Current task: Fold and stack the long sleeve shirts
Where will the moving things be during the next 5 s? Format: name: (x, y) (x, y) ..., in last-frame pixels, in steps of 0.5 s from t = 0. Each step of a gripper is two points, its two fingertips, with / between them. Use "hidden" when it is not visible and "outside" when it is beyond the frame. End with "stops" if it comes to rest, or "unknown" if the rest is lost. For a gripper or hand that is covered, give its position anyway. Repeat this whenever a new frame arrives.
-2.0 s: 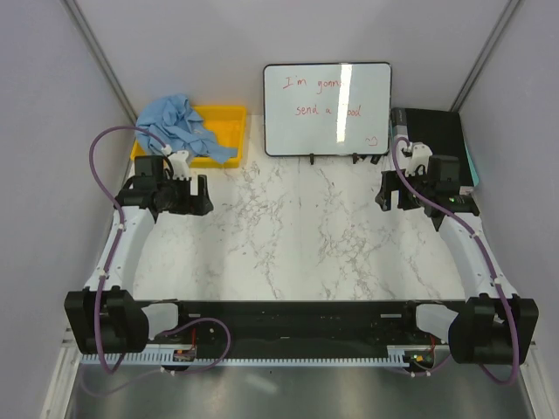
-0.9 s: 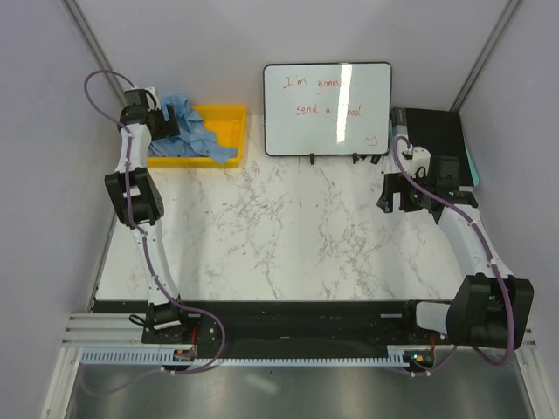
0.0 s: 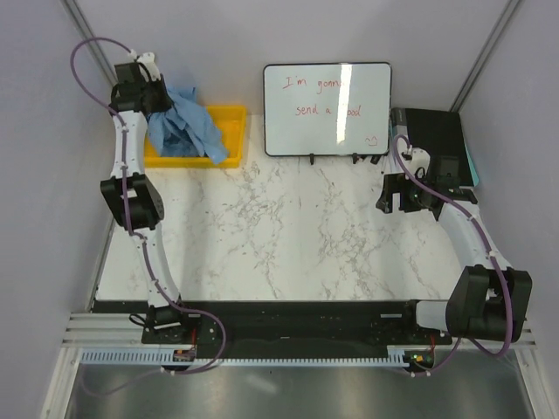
light blue long sleeve shirt: (184, 127) (208, 73) (259, 190) (287, 246) (288, 246) (290, 228) (309, 216) (330, 208) (326, 240) (314, 250) (300, 264)
robot's left gripper: (173, 102)/(173, 102) outside (265, 87)/(265, 87) (241, 203)/(256, 218) (225, 256)/(237, 273) (226, 240)/(226, 240) (224, 204)/(224, 204) (236, 177)/(236, 177) (187, 201)/(187, 201) (248, 203)/(248, 203) (209, 194)/(225, 202)
robot's right gripper: (378, 205)/(403, 201) (378, 200)/(402, 197) (383, 196)/(408, 194) (381, 198)/(404, 194) (343, 229)/(360, 219) (369, 196)/(369, 196) (428, 133)/(428, 133) outside outside (421, 61)/(421, 61) (332, 120)/(353, 96)

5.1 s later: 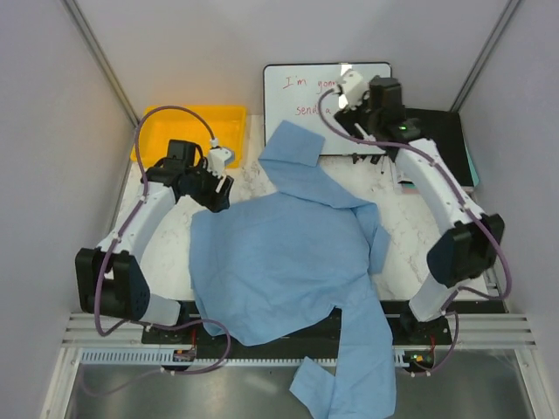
light blue long sleeve shirt: (298, 266) (298, 266) (298, 256) (303, 246) (303, 246) (306, 250) (311, 262) (311, 262) (311, 262) (311, 262) (314, 256)
robot's left gripper: (213, 194)/(229, 206) (213, 239)/(225, 253) (209, 229)/(213, 234) (209, 193)/(220, 206) (239, 227)/(244, 243) (234, 249)/(235, 258) (236, 240)/(239, 257) (220, 193)/(232, 203) (219, 193)/(231, 203) (216, 197)/(229, 205) (219, 183)/(229, 189)
robot's right gripper: (356, 125)/(381, 102) (377, 224)/(394, 213) (379, 232)/(379, 232) (390, 194)/(411, 183) (391, 228)/(404, 224) (409, 243)/(409, 243) (411, 227)/(430, 214) (338, 178)/(351, 172) (329, 170)/(342, 165) (330, 172)/(330, 172) (355, 126)/(355, 126)

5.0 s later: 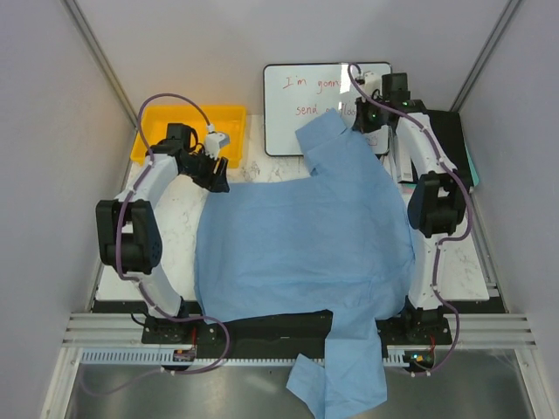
light blue long sleeve shirt: (314, 256) (314, 256) (314, 256) (314, 256) (314, 256) (315, 258) (315, 267) (315, 278) (315, 277) (314, 268) (314, 261)
robot's left gripper: (218, 183)/(229, 190) (224, 182)/(230, 188) (220, 178)/(225, 185) (220, 184)/(222, 188) (221, 185)/(221, 185) (218, 191)/(218, 191) (215, 203)/(215, 203) (213, 235)/(214, 247) (221, 211)/(224, 222) (224, 216)/(229, 221) (226, 199)/(234, 207)
robot's right gripper: (353, 129)/(353, 129) (360, 128)/(360, 128) (359, 134)/(359, 134) (359, 135)/(359, 135) (361, 134)/(361, 134) (373, 150)/(373, 150) (383, 173)/(383, 173) (385, 232)/(392, 225) (370, 203)/(378, 195) (361, 214)/(367, 209) (358, 189)/(372, 179)

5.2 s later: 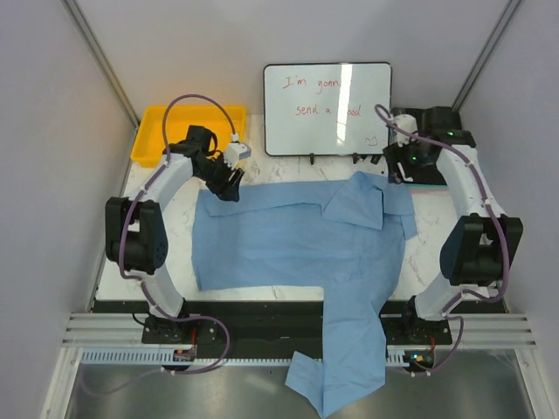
robot's left gripper: (230, 191)/(239, 200) (234, 191)/(243, 201) (234, 194)/(243, 203) (234, 194)/(243, 203) (238, 185)/(246, 196) (237, 204)/(245, 222) (234, 212)/(246, 223) (286, 235)/(293, 258) (309, 235)/(322, 262) (306, 231)/(322, 253) (306, 245)/(306, 245)
robot's right gripper: (388, 181)/(405, 173) (386, 208)/(399, 204) (383, 208)/(394, 204) (391, 207)/(391, 207) (404, 165)/(404, 165) (339, 213)/(339, 213) (309, 194)/(315, 177) (326, 218)/(330, 216) (324, 229)/(326, 228) (313, 238)/(314, 238) (316, 232)/(317, 232)

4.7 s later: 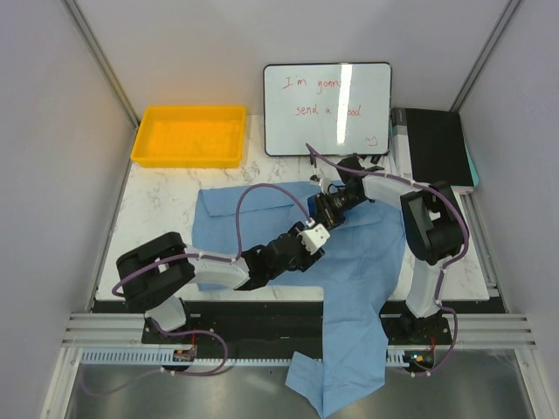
robot's left gripper: (306, 235)/(318, 250) (306, 242)/(306, 242) (307, 257)/(307, 257) (310, 251)/(310, 251) (280, 228)/(280, 228) (260, 217)/(260, 217) (251, 193)/(252, 195) (238, 205)/(248, 208) (248, 224)/(254, 247) (263, 218)/(266, 239) (283, 209)/(283, 209)
robot's right gripper: (311, 235)/(312, 235) (322, 222)/(324, 221) (335, 156)/(339, 154) (325, 214)/(327, 212) (336, 210)/(341, 203) (347, 192)/(355, 183) (348, 199)/(356, 191) (347, 201)/(356, 193) (348, 202)/(356, 195) (349, 207)/(357, 200) (356, 197)/(365, 191)

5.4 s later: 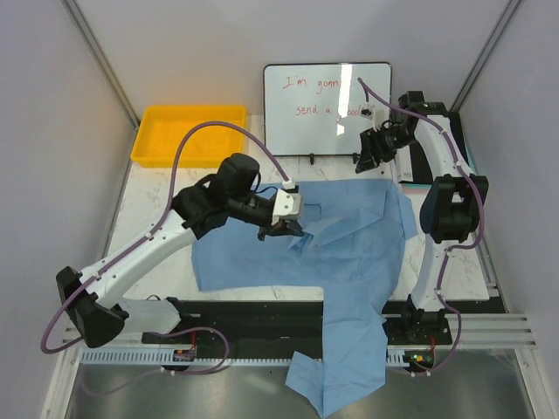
robot's left gripper: (304, 234)/(304, 234) (341, 244)/(341, 244) (294, 216)/(294, 216) (264, 213)/(264, 213) (249, 220)/(249, 220) (237, 211)/(237, 211) (263, 204)/(266, 212) (318, 246)/(315, 252) (319, 241)/(319, 241) (309, 247)/(306, 253) (256, 213)/(257, 222)
robot's right gripper: (356, 171)/(364, 166) (331, 212)/(333, 210) (338, 234)/(340, 229) (338, 201)/(345, 192) (357, 195)/(366, 187) (357, 208)/(364, 203) (358, 207)/(362, 204) (361, 211)/(364, 209) (364, 214)/(367, 212) (364, 215)/(368, 213) (362, 200)/(372, 192)

